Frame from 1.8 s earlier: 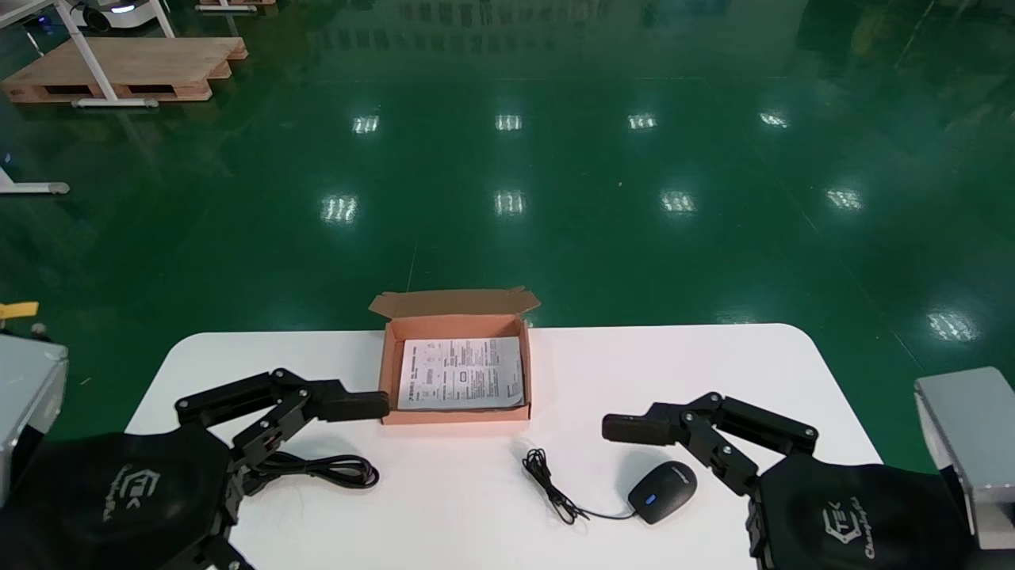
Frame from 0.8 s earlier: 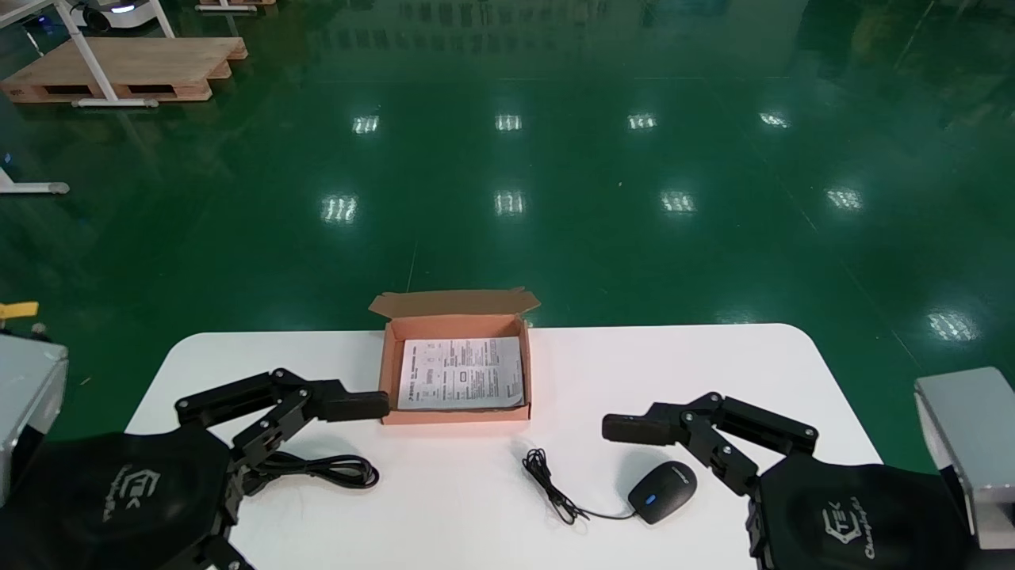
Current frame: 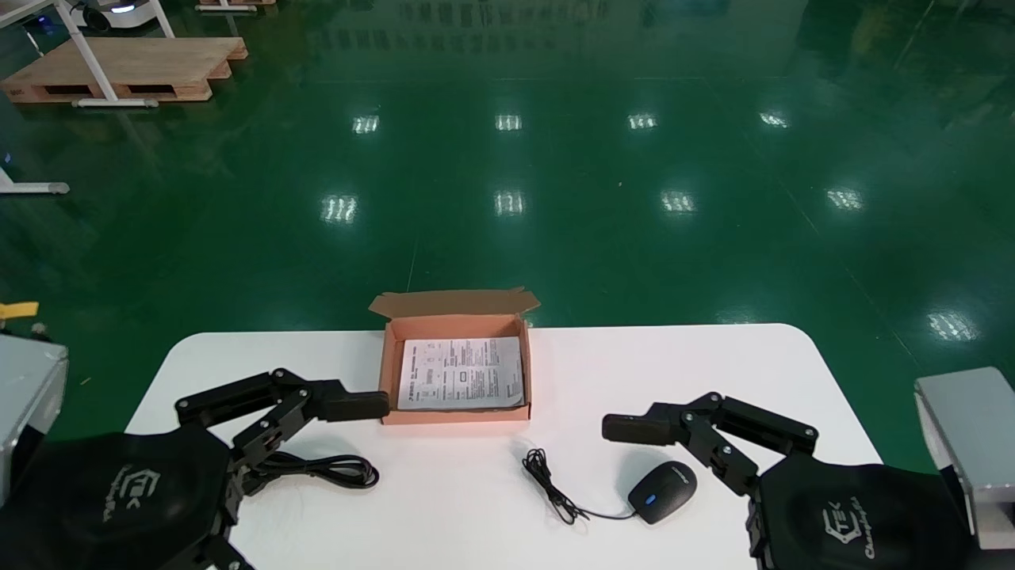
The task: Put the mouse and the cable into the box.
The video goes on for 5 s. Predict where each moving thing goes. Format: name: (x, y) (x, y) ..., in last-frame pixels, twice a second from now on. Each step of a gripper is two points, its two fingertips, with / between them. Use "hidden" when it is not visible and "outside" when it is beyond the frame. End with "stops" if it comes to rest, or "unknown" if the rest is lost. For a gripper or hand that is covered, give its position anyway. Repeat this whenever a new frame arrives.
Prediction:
robot's left gripper: outside/(370, 431) (343, 562)/(353, 460) (328, 518)/(343, 436) (305, 521)/(320, 455) (304, 509)/(315, 450) (307, 502)/(318, 445) (307, 502)/(318, 444) (309, 500)/(319, 445) (312, 492)/(320, 452) (317, 480)/(320, 463) (315, 436)/(316, 428)
robot's right gripper: outside/(617, 451) (589, 545)/(601, 445) (606, 535)/(618, 454) (604, 526)/(621, 461) (592, 533)/(610, 469) (548, 539)/(570, 483) (546, 528)/(566, 473) (547, 527)/(565, 475) (546, 519)/(560, 481) (548, 508)/(554, 492) (570, 457)/(573, 451)

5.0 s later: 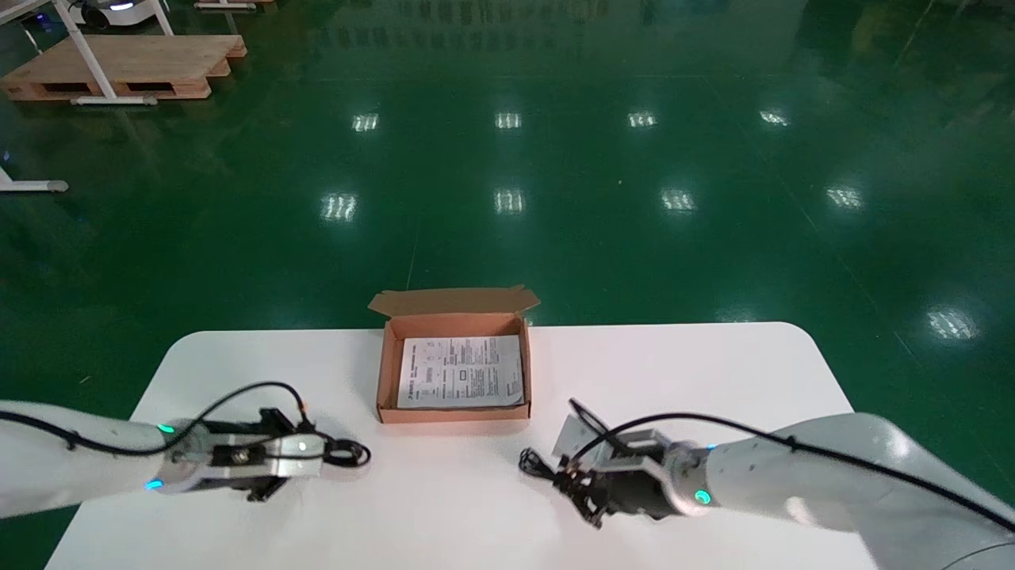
black power cable: (304, 453) (362, 412) (420, 371) (457, 357) (456, 371) (458, 384) (469, 407) stops
black wired mouse: (650, 488) (637, 413) (625, 339) (634, 304) (649, 288) (648, 264) (652, 268) (622, 326) (492, 334) (436, 374) (412, 442)
robot's left gripper: (315, 436)/(316, 428) (410, 356)/(411, 349) (448, 351)/(448, 345) (458, 360)/(459, 354) (455, 365)/(456, 357) (457, 372)/(460, 351) (450, 372)/(453, 332) (396, 322)/(385, 273) (328, 293)/(309, 243) stops
robot's right gripper: (570, 457)/(573, 451) (634, 272)/(636, 267) (635, 229)/(638, 224) (635, 230)/(637, 225) (634, 230)/(636, 225) (635, 230)/(637, 225) (635, 230)/(637, 225) (603, 241)/(605, 235) (492, 281)/(493, 276) (400, 353)/(399, 347) (373, 381)/(371, 374)

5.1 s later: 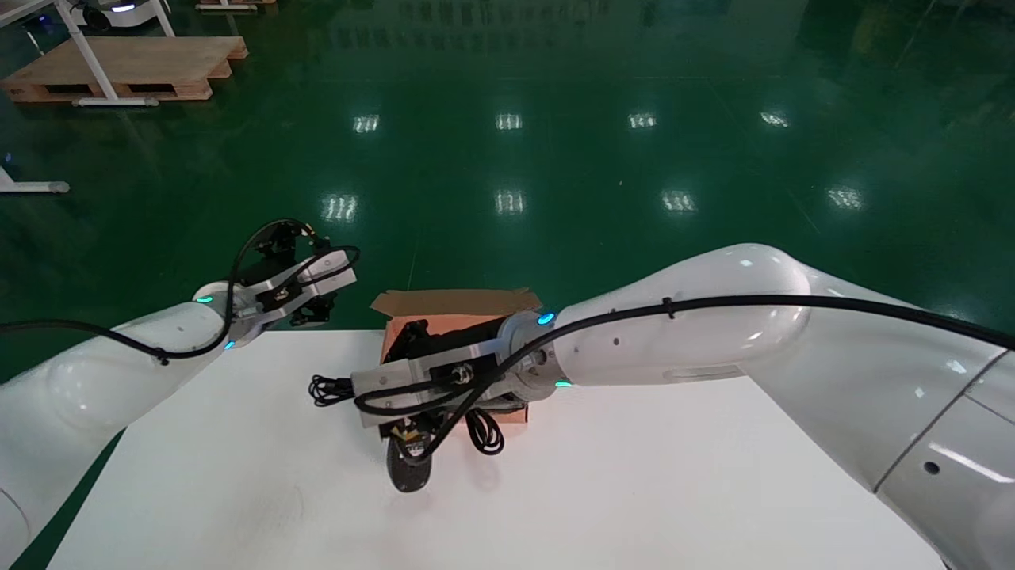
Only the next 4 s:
black wired mouse: (409, 458) (449, 363) (487, 369) (461, 352) (479, 370) (485, 378) stops
robot's left gripper: (328, 293)/(309, 243) (328, 293)/(309, 243) (328, 293)/(309, 243) (328, 293)/(309, 244) (328, 293)/(309, 244) (329, 296)/(310, 247) (359, 337)/(332, 290) (398, 363)/(365, 317) (418, 385)/(386, 327)
robot's right gripper: (372, 375)/(370, 369) (422, 358)/(422, 352) (459, 343)/(459, 337) (434, 329)/(434, 323) (436, 334)/(437, 318) (440, 351)/(441, 311) (432, 412)/(448, 352) (439, 446)/(467, 376) (488, 471)/(517, 387)

